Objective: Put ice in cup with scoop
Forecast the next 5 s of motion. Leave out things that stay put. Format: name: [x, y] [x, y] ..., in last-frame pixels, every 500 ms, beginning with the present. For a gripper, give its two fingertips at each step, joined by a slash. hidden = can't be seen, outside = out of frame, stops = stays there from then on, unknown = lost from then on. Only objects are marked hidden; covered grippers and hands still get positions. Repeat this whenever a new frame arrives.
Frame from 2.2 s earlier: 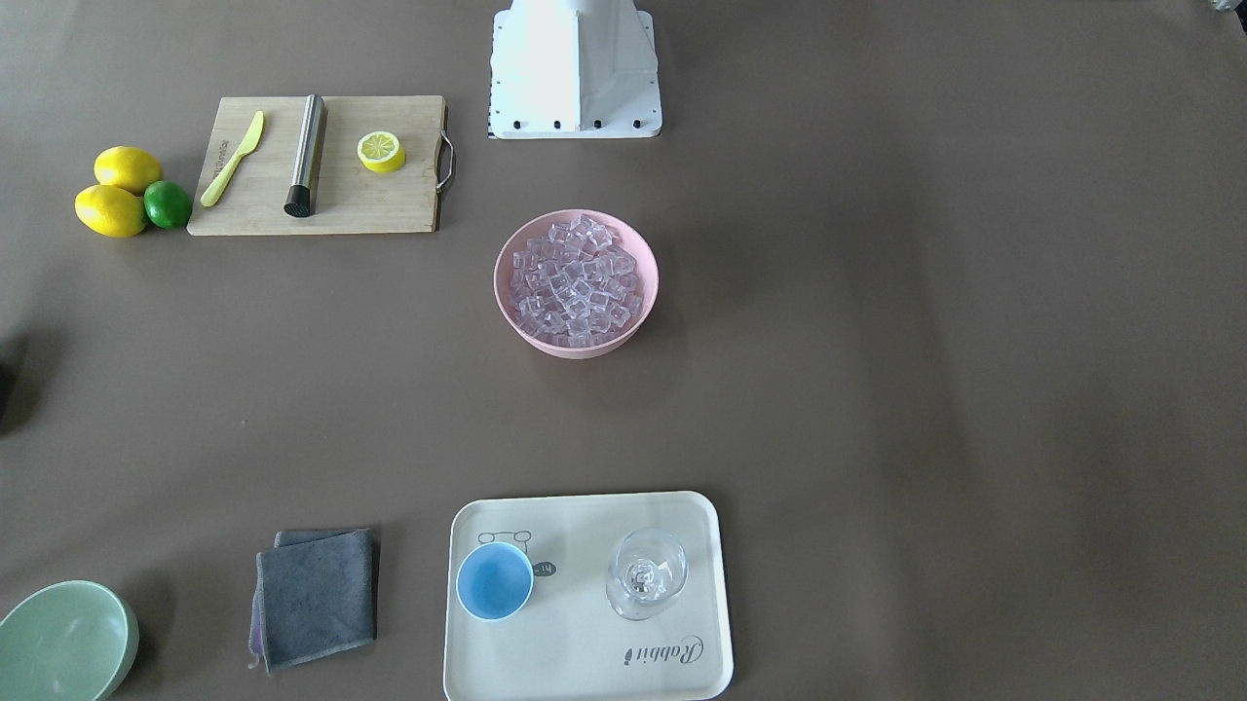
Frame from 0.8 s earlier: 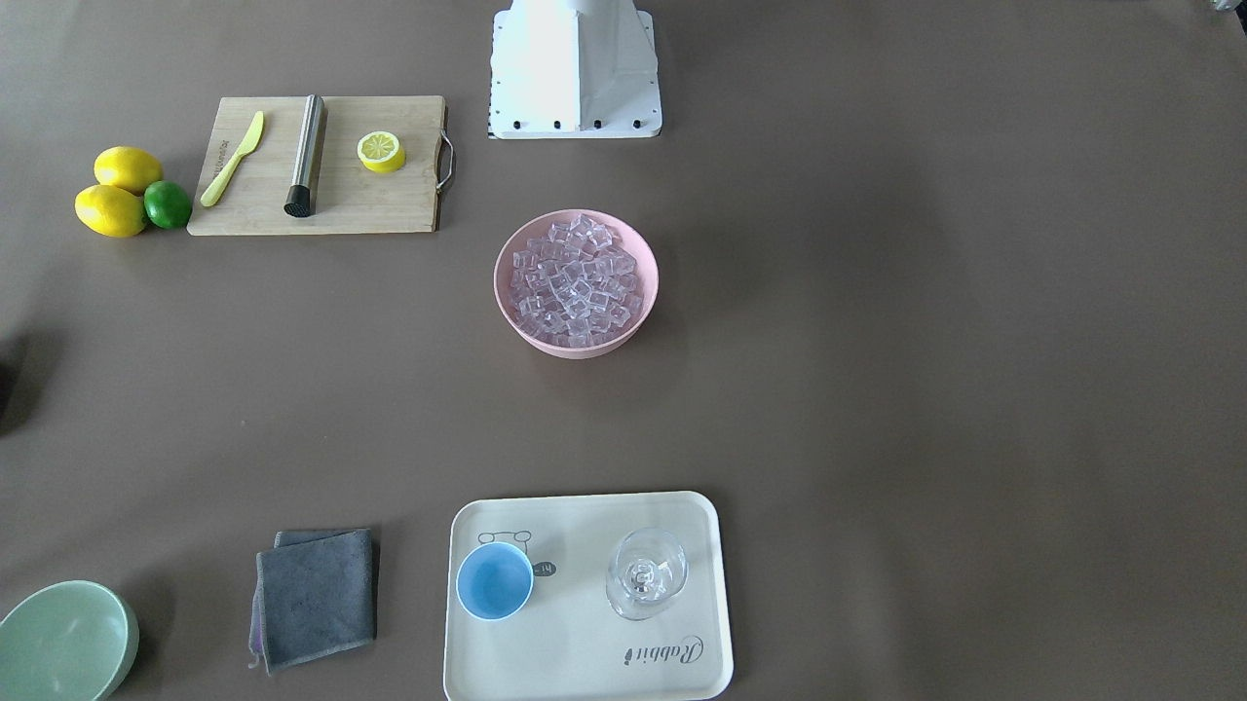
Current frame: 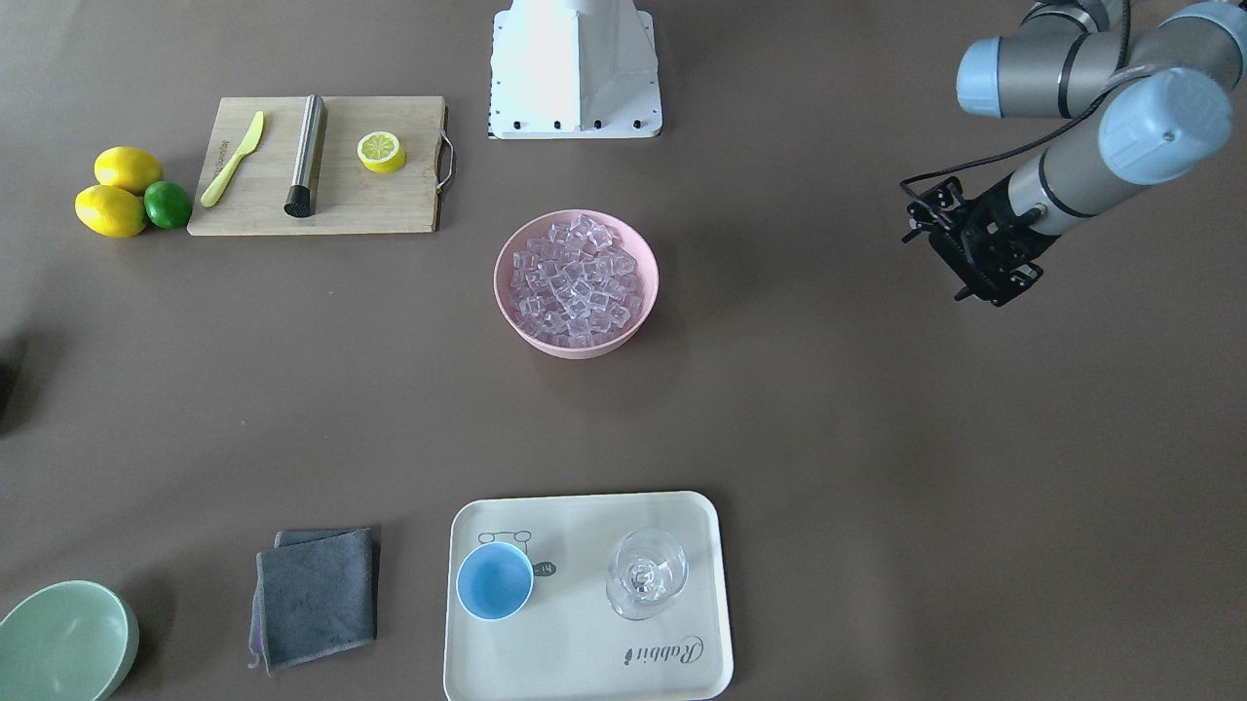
metal scoop: hidden hidden hidden hidden hidden hidden hidden hidden [8, 357] [32, 355] [74, 348]
robot's left gripper: [952, 293]/[904, 240] [842, 298]/[814, 236] [760, 298]/[745, 237] [701, 292]/[692, 236] [686, 304]/[677, 251] [676, 319]/[666, 266] [667, 326]/[656, 272] [655, 331]/[643, 275] stops
robot's right gripper: outside outside outside outside [1, 279]/outside [6, 291]/outside [4, 292]/outside outside [15, 275]/outside [53, 268]/[34, 273] [83, 254]/[65, 260]

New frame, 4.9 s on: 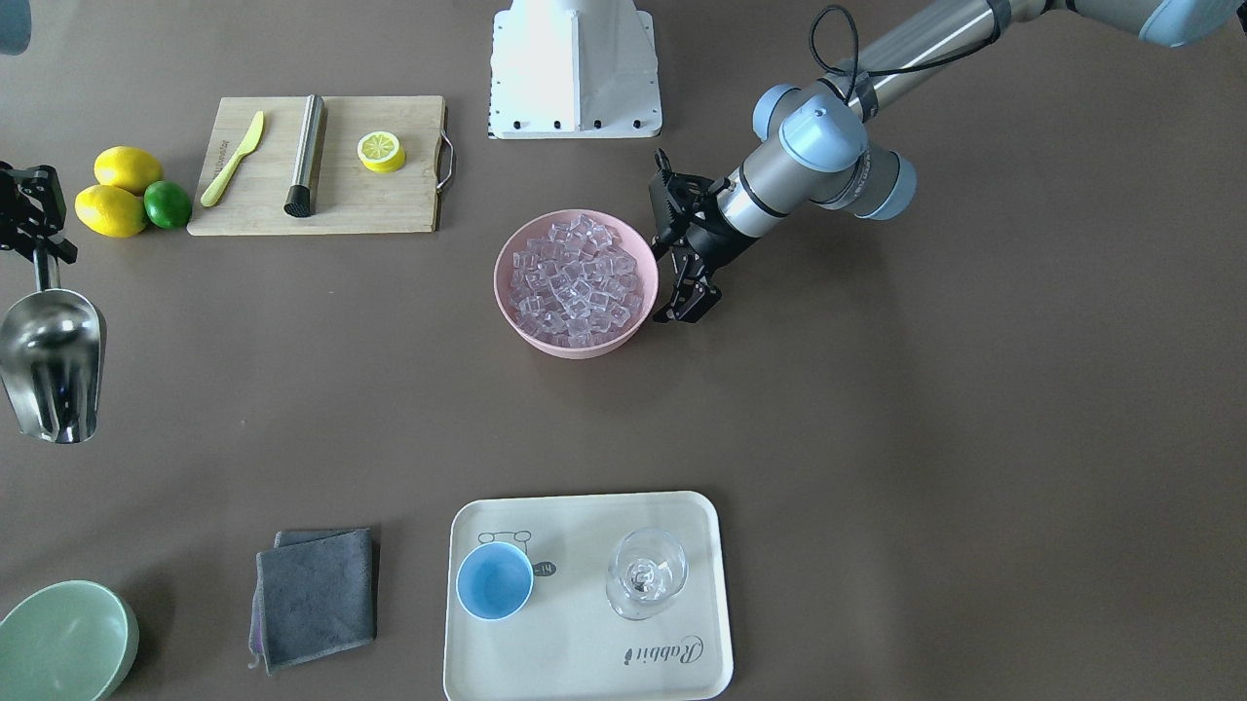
metal scoop: [51, 352] [150, 333] [249, 314] [345, 292] [404, 252] [414, 236] [438, 231] [475, 239] [485, 246] [495, 253] [502, 262]
robot's right gripper: [77, 258]/[58, 264] [123, 240]/[105, 247] [199, 244]/[182, 253] [276, 220]/[261, 232] [316, 188]/[304, 201] [321, 158]/[310, 171] [340, 170]/[333, 185] [380, 185]/[375, 201] [396, 199]/[392, 215] [408, 206]/[405, 222] [423, 225]/[421, 240]

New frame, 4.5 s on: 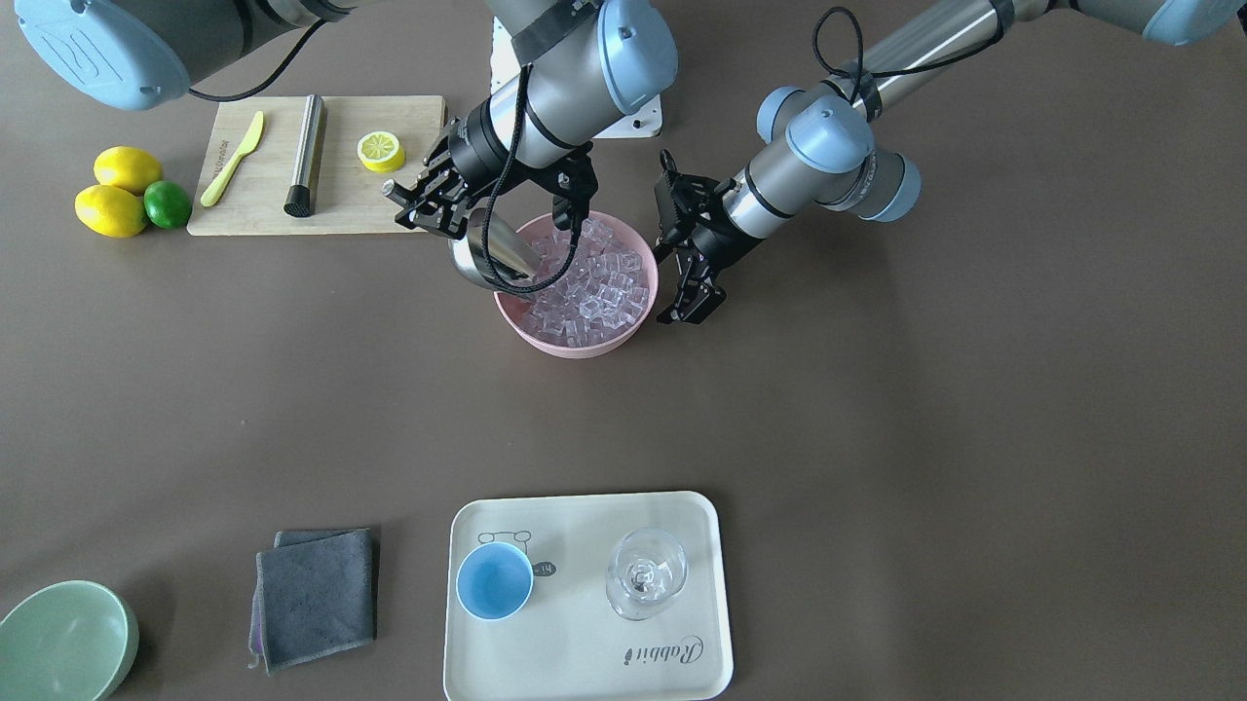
metal scoop: [495, 253] [502, 262] [510, 271] [509, 282] [505, 292] [512, 298] [520, 304] [523, 300] [522, 289] stops
pink bowl of ice: [575, 282] [570, 282] [565, 281] [561, 287] [557, 296] [556, 302] [554, 308] [553, 304] [555, 291] [563, 288] [566, 288]
single clear ice cube: [594, 327] [592, 327] [589, 327] [589, 341] [591, 363] [605, 378] [619, 394] [627, 403] stops
robot's left gripper: [656, 323]/[644, 268] [656, 322]/[644, 268] [658, 322]/[647, 268] [657, 321]/[646, 267] [643, 323]/[632, 269] stops
robot's right gripper: [407, 206]/[405, 221] [422, 224]/[421, 239] [420, 241]/[418, 255] [420, 260]/[417, 274] [417, 269]/[413, 283] [424, 280]/[420, 293] [436, 290]/[432, 303] [447, 281]/[442, 293] [436, 267]/[431, 280] stops

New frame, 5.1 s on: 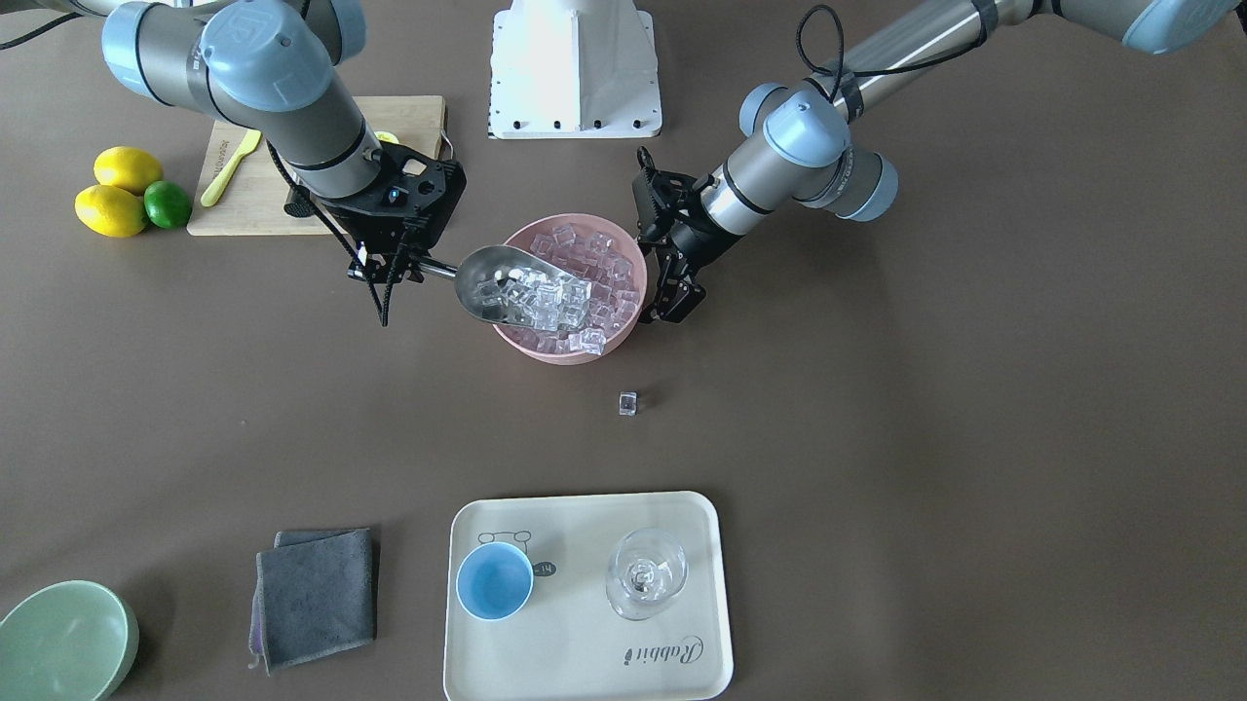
metal scoop: [511, 286] [488, 303] [456, 375] [423, 451] [393, 524] [413, 524] stops
portion of clear ice cubes: [544, 298] [510, 315] [478, 390] [446, 469] [416, 545] [432, 541] [434, 533] [432, 523] [433, 526] [445, 539] [463, 557]
robot's left gripper: [635, 323]/[622, 268] [644, 322]/[631, 268] [666, 319]/[653, 266] [681, 306]/[667, 252] [733, 317]/[705, 260] [901, 362]/[843, 311] [1079, 374]/[999, 335] [1209, 360]/[1121, 330] outside/[1215, 308] outside outside
robot's right gripper: [427, 262]/[421, 276] [411, 266]/[402, 280] [369, 301]/[356, 314] [344, 384]/[329, 396] [346, 428]/[330, 441] [357, 427]/[341, 440] [354, 416]/[339, 429] [349, 409]/[333, 422] [345, 408]/[329, 421] [350, 420]/[334, 434] [340, 418]/[324, 433]

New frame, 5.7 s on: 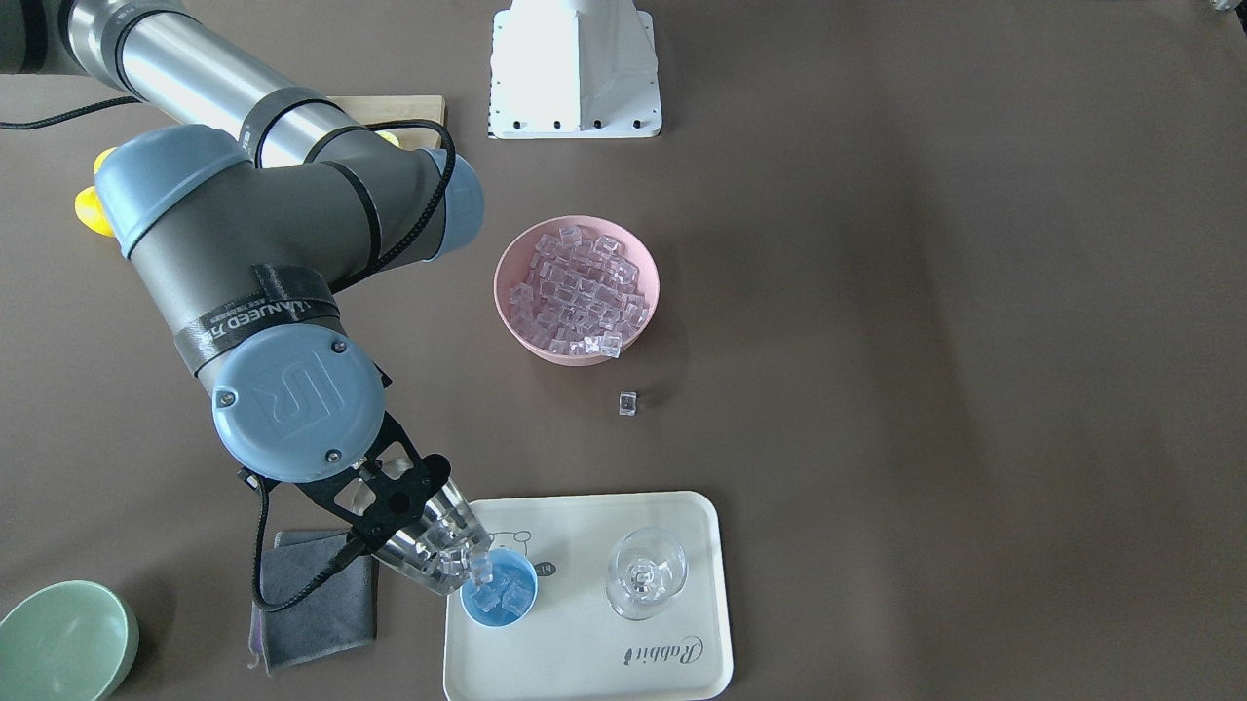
metal scoop: [419, 520] [419, 520] [313, 472] [200, 421] [93, 378] [20, 359] [13, 363] stops
robot's right gripper: [334, 421]/[318, 436] [330, 420]/[313, 435] [311, 397]/[294, 413] [190, 313]/[171, 322] [103, 275]/[83, 279] [42, 271]/[24, 271] [37, 282]/[22, 283] [34, 284]/[14, 285] [9, 279]/outside outside outside

